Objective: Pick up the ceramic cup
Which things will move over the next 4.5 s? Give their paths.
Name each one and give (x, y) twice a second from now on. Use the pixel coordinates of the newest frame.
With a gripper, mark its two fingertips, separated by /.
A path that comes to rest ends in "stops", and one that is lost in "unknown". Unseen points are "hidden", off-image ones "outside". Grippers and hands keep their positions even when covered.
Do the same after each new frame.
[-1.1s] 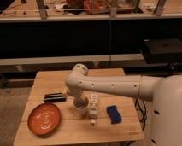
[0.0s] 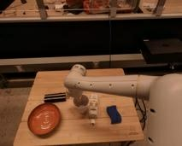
white ceramic cup: (81, 104) (81, 102) (81, 101) (81, 100) (81, 100) (80, 99) (80, 98) (80, 98) (80, 97) (80, 96)
robot's right gripper: (77, 100)/(66, 97) (73, 97)/(71, 97) (73, 96)/(72, 96) (73, 95)/(72, 95) (73, 94)/(72, 94) (73, 94)/(72, 93) (73, 93)/(72, 93) (73, 93)/(72, 92) stops

